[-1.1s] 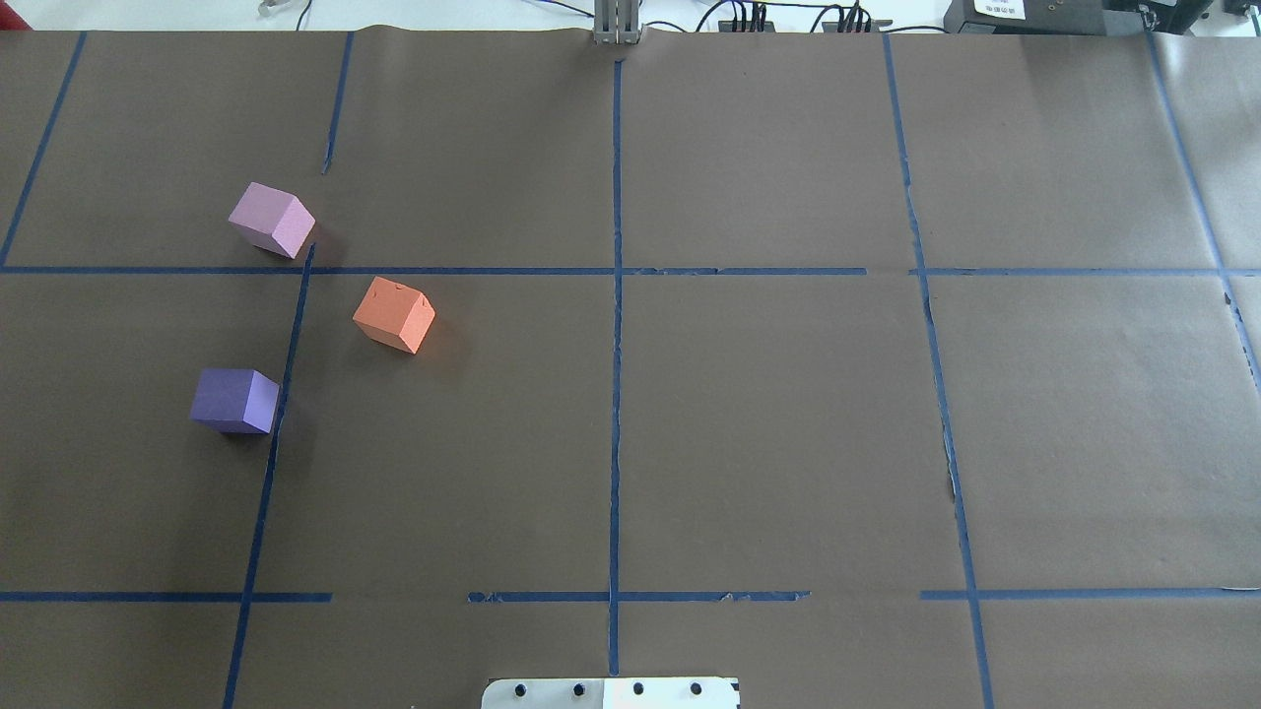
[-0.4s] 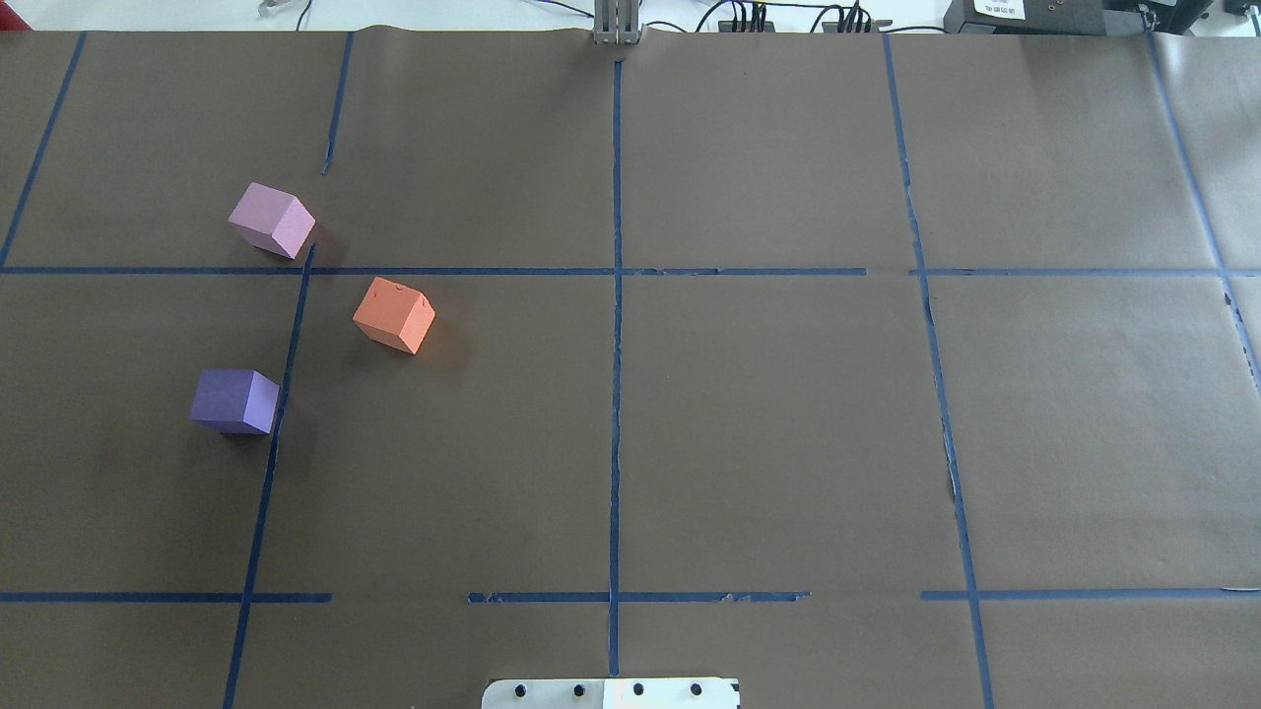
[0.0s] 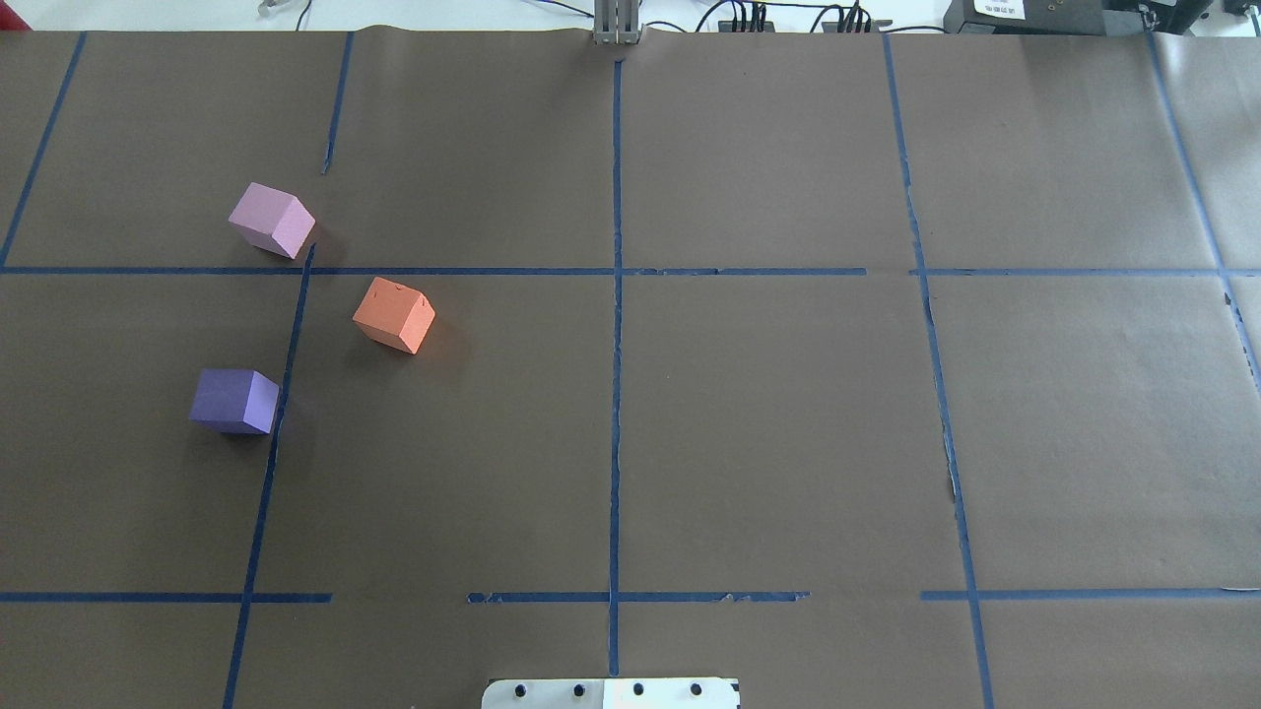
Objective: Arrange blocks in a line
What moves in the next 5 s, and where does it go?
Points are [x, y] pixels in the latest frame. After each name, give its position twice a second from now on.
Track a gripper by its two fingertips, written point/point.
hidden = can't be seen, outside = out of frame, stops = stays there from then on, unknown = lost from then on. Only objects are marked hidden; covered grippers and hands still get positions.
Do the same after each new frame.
orange block: [394, 315] [394, 315] [394, 315] [394, 315] [394, 315] [394, 315] [389, 308] [380, 294] [277, 231] [170, 203] [164, 228]
robot's left gripper: outside [151, 144]/[231, 149] [289, 228]/[365, 232] [344, 289]/[416, 295] [353, 303]/[423, 309] [351, 299]/[419, 306] [357, 300]/[418, 306] [359, 285]/[402, 286] [258, 214]/[301, 215] [133, 190]/[179, 195] [153, 219]/[196, 219]

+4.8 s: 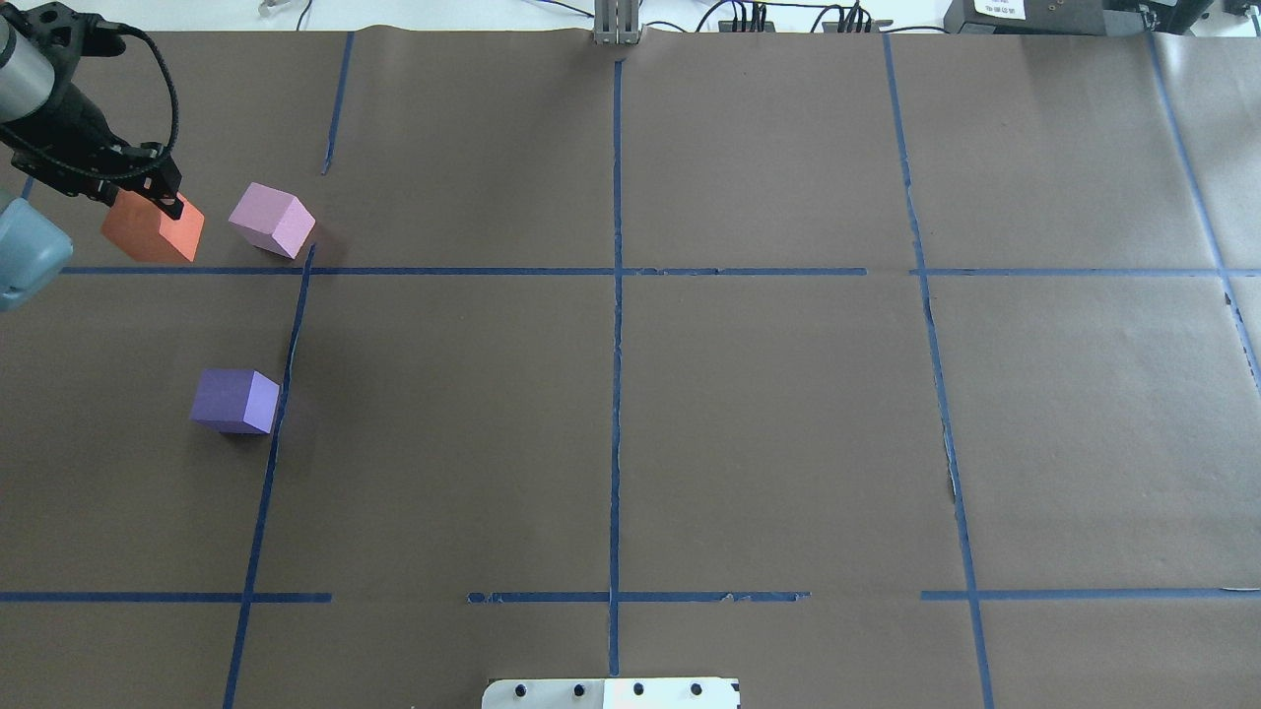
orange block: [152, 225] [193, 244] [248, 298] [245, 304] [242, 310] stops
robot's left gripper: [132, 210]/[176, 213] [212, 261]/[251, 260] [229, 290]/[267, 290] [216, 300]/[255, 300] [203, 290]/[270, 291] [115, 222]/[189, 222] outside outside outside outside outside

